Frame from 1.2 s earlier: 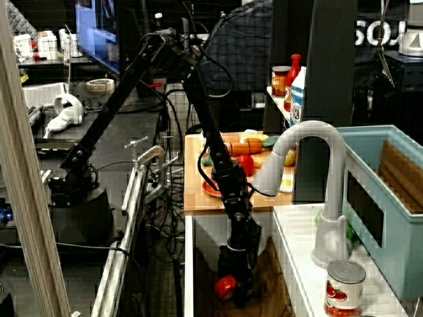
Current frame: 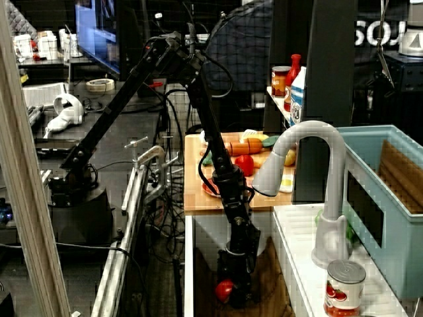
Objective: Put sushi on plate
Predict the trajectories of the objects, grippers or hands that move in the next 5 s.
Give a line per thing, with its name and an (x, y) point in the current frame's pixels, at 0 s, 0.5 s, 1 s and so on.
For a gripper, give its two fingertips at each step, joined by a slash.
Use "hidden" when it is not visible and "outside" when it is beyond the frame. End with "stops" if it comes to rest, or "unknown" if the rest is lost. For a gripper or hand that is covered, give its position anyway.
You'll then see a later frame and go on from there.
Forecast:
red and white toy sushi: (227, 291) (226, 288) (223, 264) (221, 234) (218, 204) (211, 187) (201, 180) (223, 156) (241, 162) (246, 181) (239, 181)
black robot gripper: (223, 287)/(236, 306) (222, 287)/(235, 304) (221, 262)/(232, 279) (219, 231)/(229, 248) (217, 199)/(225, 218) (211, 182)/(217, 200) (200, 175)/(206, 192) (222, 152)/(229, 168) (238, 157)/(247, 173) (242, 165)/(254, 176) (242, 166)/(254, 176)

